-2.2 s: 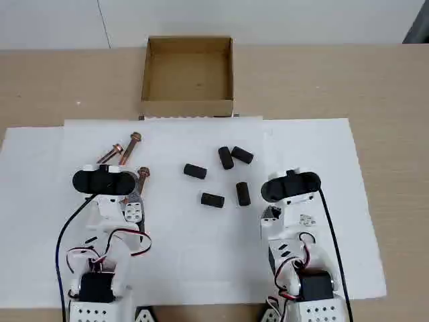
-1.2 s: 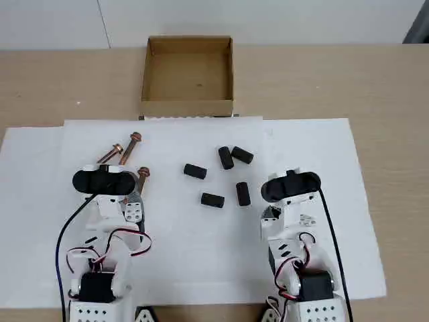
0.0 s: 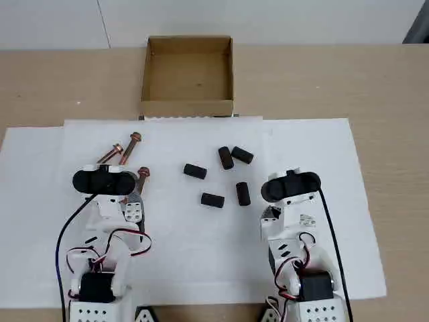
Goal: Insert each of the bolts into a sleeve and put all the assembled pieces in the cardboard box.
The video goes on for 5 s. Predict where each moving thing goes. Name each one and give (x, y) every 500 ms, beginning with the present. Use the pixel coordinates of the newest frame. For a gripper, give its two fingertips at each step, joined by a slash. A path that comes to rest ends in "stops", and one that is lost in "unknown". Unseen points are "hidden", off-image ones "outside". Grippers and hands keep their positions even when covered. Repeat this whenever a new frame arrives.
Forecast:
left gripper: (126, 172)/(131, 172) (126, 175)/(132, 175) (117, 178)/(123, 179) (92, 150)/(98, 150) (92, 152)/(99, 152) (93, 149)/(101, 149) (92, 148)/(104, 148) (82, 154)/(101, 153) (76, 160)/(96, 158) (89, 160)/(109, 159) (94, 159)/(114, 159)
right gripper: (269, 195)/(276, 194) (269, 195)/(276, 194) (269, 195)/(276, 194) (269, 195)/(276, 194) (269, 195)/(276, 194) (277, 189)/(284, 188) (280, 184)/(290, 182) (261, 183)/(280, 179) (236, 189)/(256, 184) (231, 192)/(251, 188) (234, 193)/(250, 189)

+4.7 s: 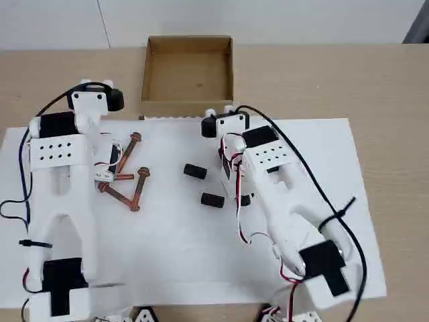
black sleeve: (243, 194) (243, 195) (245, 191) (247, 187) (260, 186) (281, 187) (294, 188) (294, 188) hidden hidden (299, 183)
copper bolt: (129, 152) (129, 152) (129, 152) (129, 152) (129, 152) (129, 152) (129, 152) hidden (151, 131) (158, 147) (149, 176)
left gripper: (94, 159)/(114, 159) (94, 159)/(114, 159) (95, 160)/(115, 159) (96, 160)/(116, 159) (102, 155)/(121, 156) (112, 147)/(130, 151) (120, 144)/(137, 148) (125, 146)/(136, 150) (139, 136)/(148, 139) (156, 138)/(166, 142) (149, 162)/(159, 166)
right gripper: (231, 193)/(251, 188) (237, 193)/(249, 190) (239, 189)/(251, 186) (241, 186)/(253, 183) (254, 184)/(267, 183) (275, 184)/(288, 184) (288, 184)/(300, 185) (288, 184)/(300, 185) (292, 182)/(305, 182) (298, 177)/(312, 177) (293, 186)/(307, 185)

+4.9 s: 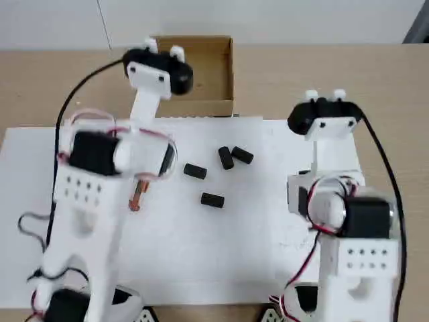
black sleeve: (304, 178) (280, 203) hidden hidden hidden (196, 217) (194, 217) hidden hidden hidden hidden
copper bolt: (146, 173) (160, 189) (158, 191) (156, 193) (157, 184) (164, 184) (178, 191) (188, 197) (194, 205) (199, 211) (204, 212)
left gripper: (147, 158)/(158, 161) (156, 181)/(167, 184) (152, 183)/(164, 184) (149, 186)/(162, 184) (145, 174)/(156, 167) (151, 174)/(162, 167) (166, 181)/(178, 176) (176, 189)/(189, 185) (183, 199)/(196, 197) (180, 199)/(200, 206) (152, 181)/(173, 192)
right gripper: (298, 181)/(312, 180) (272, 207)/(287, 205) (237, 211)/(251, 206) (202, 215)/(214, 207) (198, 222)/(209, 212) (193, 223)/(204, 213) (193, 223)/(203, 213) (195, 221)/(205, 211) (196, 220)/(207, 210) (197, 220)/(208, 210) (200, 218)/(212, 209)

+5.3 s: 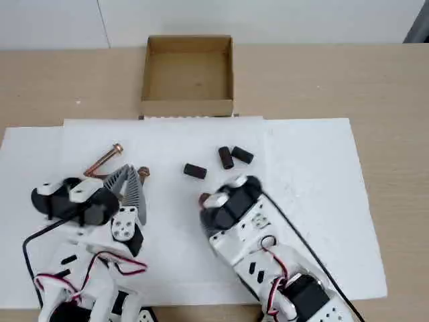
black sleeve: hidden hidden (224, 158) (209, 114) hidden hidden hidden hidden hidden hidden hidden
copper bolt: (211, 210) hidden (224, 158) (210, 115) hidden hidden hidden hidden hidden hidden hidden
left gripper: (127, 165)/(133, 166) (127, 173)/(133, 173) (133, 177)/(139, 177) stops
right gripper: (204, 215)/(217, 206) (227, 192)/(240, 186) (217, 162)/(231, 156) (203, 115)/(215, 108) (203, 102)/(214, 94) (202, 90)/(212, 81) (201, 87)/(215, 74) (206, 104)/(223, 91) (214, 124)/(231, 114) (224, 144)/(241, 134) (235, 158)/(247, 144)

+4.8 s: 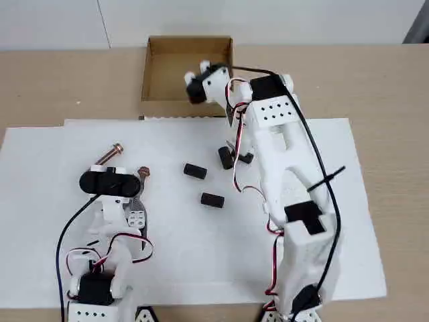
left gripper: (133, 177)/(139, 177) (133, 177)/(139, 177) (133, 177)/(139, 177) (133, 177)/(139, 177) (133, 177)/(139, 177) (133, 177)/(139, 177) (133, 177)/(139, 177) (127, 174)/(133, 174) (114, 165)/(122, 166) (105, 158)/(120, 160) (96, 150)/(111, 159)
right gripper: (233, 155)/(247, 143) (238, 162)/(247, 147) (239, 163)/(246, 149) (239, 163)/(246, 150) (239, 162)/(246, 150) (243, 156)/(250, 145) (253, 159)/(265, 150) (282, 201)/(295, 195) (288, 207)/(302, 201) (302, 209)/(316, 205) (306, 210)/(320, 206)

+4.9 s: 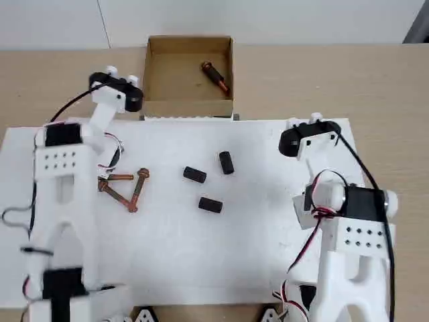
copper bolt: hidden (106, 158) (106, 158) (106, 158) (103, 156) hidden hidden hidden (179, 169) (176, 174) (173, 181)
left gripper: (98, 152)/(113, 160) (90, 145)/(103, 157) (93, 149)/(105, 162) (98, 150)/(109, 160) (102, 150)/(109, 158) (114, 140)/(121, 147) (128, 134)/(135, 141) (149, 146)/(159, 152) (171, 159)/(183, 163) (170, 166)/(183, 167) (165, 173)/(177, 169)
right gripper: (306, 210)/(320, 206) (306, 210)/(320, 206) (306, 210)/(320, 206) (306, 210)/(320, 206) (306, 210)/(320, 206) (305, 207)/(319, 202) (304, 204)/(318, 199) (302, 204)/(317, 200) (300, 203)/(315, 201) (269, 206)/(284, 202) (232, 210)/(244, 203)

